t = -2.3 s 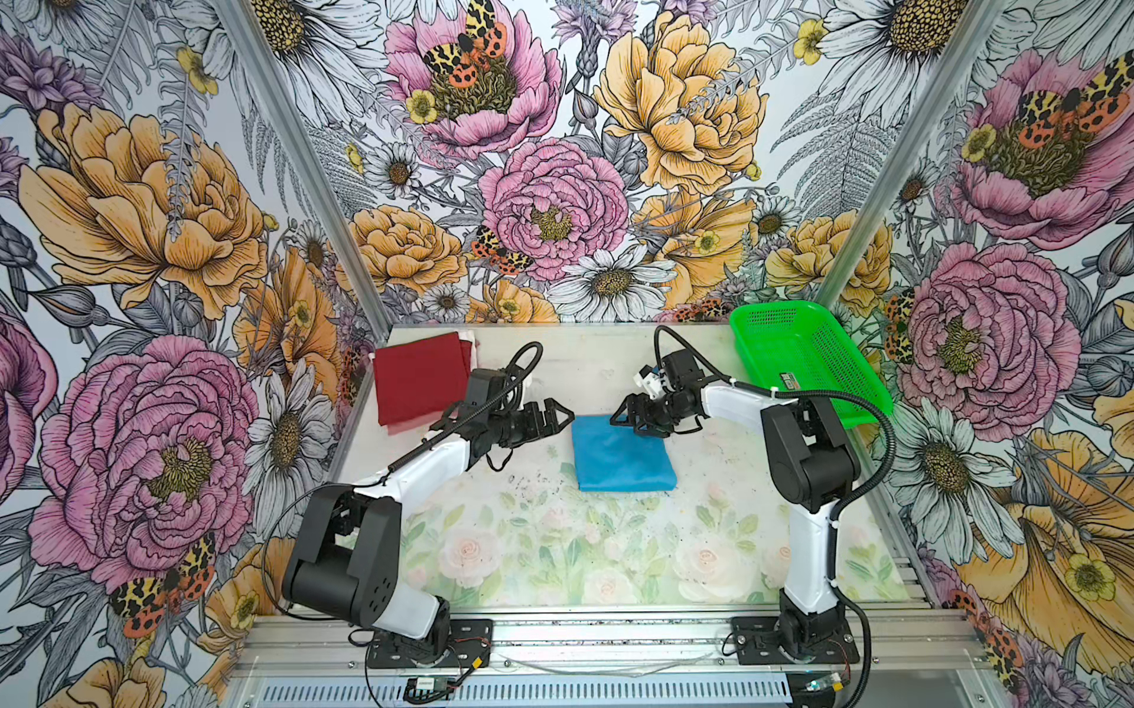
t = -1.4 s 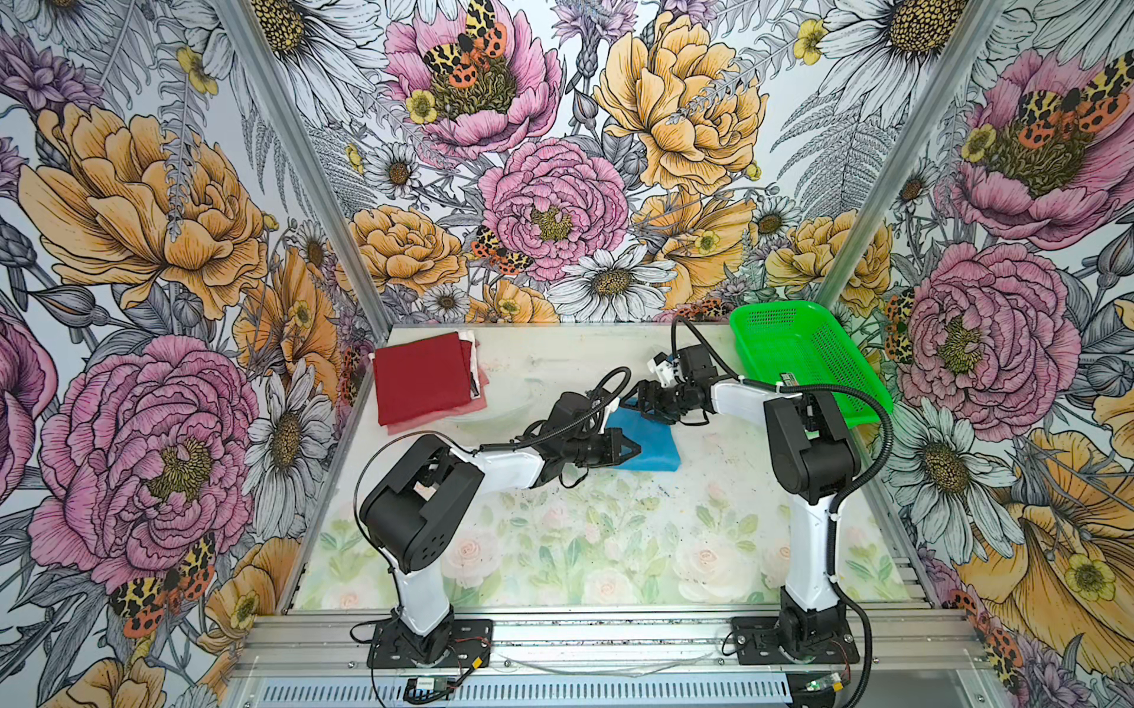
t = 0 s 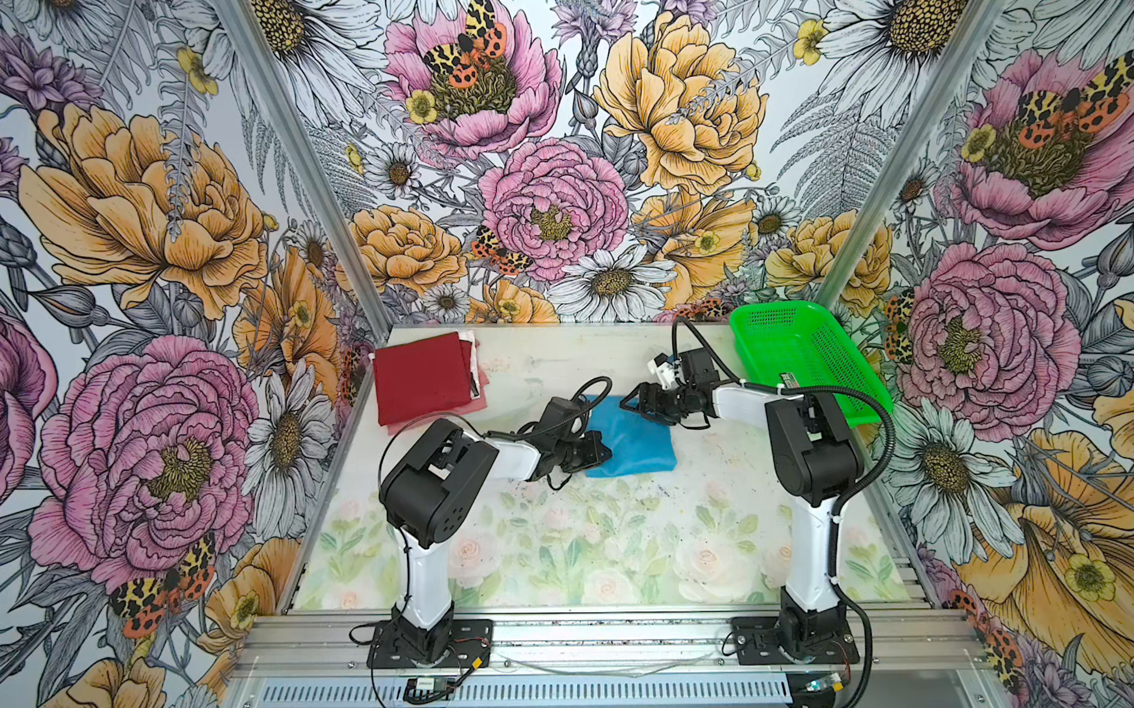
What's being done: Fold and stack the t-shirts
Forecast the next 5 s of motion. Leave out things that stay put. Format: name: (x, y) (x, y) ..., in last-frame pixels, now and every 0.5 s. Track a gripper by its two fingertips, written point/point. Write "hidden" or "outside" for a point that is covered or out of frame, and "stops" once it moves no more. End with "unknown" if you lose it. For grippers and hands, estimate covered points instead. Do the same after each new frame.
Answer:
blue folded t-shirt: (631, 437) (625, 437) (624, 437) (624, 438) (624, 439) (625, 440) (582, 424) (509, 395) (463, 381) (432, 372) (425, 384)
robot's left gripper: (611, 453)/(612, 452) (577, 441)/(598, 435) (575, 432)/(606, 426) (589, 430)/(625, 428) (602, 433)/(635, 434) (622, 436)/(626, 435) (559, 420)/(564, 421) (495, 383)/(500, 384) (443, 355)/(448, 355) (412, 363)/(421, 361) (370, 355)/(413, 341)
robot's right gripper: (622, 404)/(642, 413) (636, 410)/(660, 418) (666, 439)/(700, 440) (659, 449)/(692, 445) (658, 449)/(692, 446) (656, 448)/(690, 445) (674, 403)/(711, 405) (675, 416)/(712, 417) (679, 419)/(716, 422) stops

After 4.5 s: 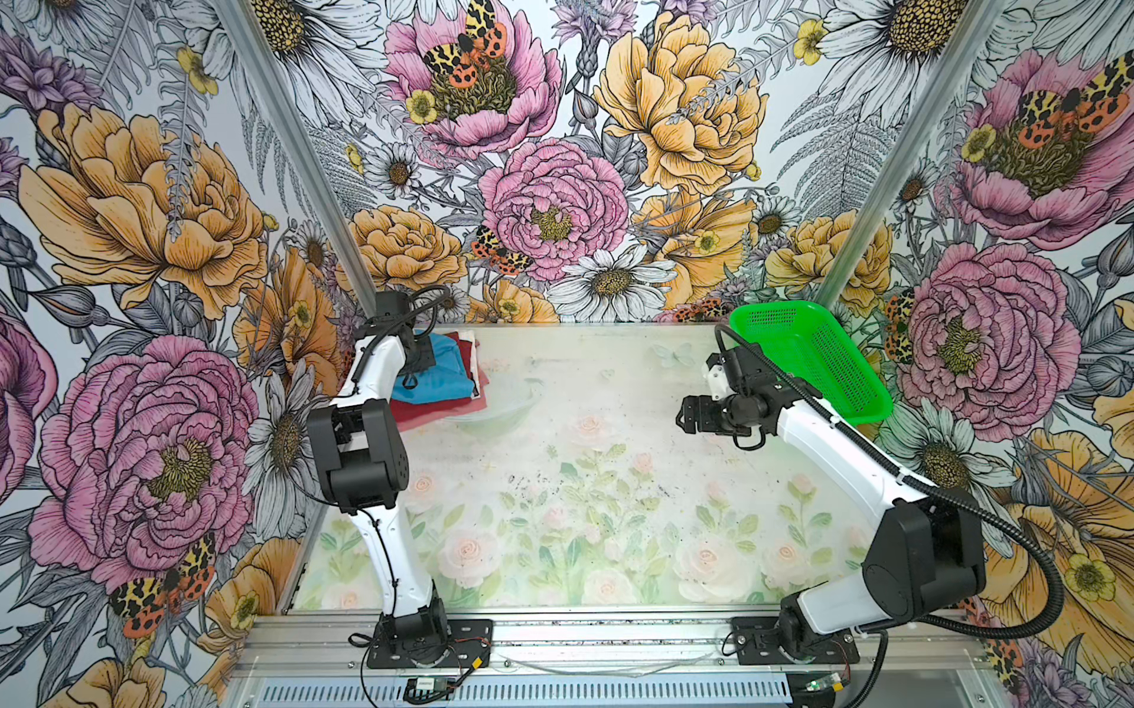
robot's left gripper: (412, 363)/(421, 361) (370, 355)/(413, 341) (414, 364)/(451, 346) (425, 366)/(458, 348) (463, 352)/(512, 348) (446, 424)/(495, 422) (419, 428)/(466, 420) (414, 413)/(461, 406) (427, 417)/(472, 412) stops
robot's right gripper: (679, 420)/(716, 423) (679, 425)/(715, 428) (643, 439)/(676, 430) (575, 479)/(598, 445) (628, 435)/(669, 403) (710, 442)/(758, 429) (729, 423)/(779, 422) (735, 417)/(785, 418) (739, 417)/(787, 421) (743, 405)/(789, 410) (742, 405)/(788, 410)

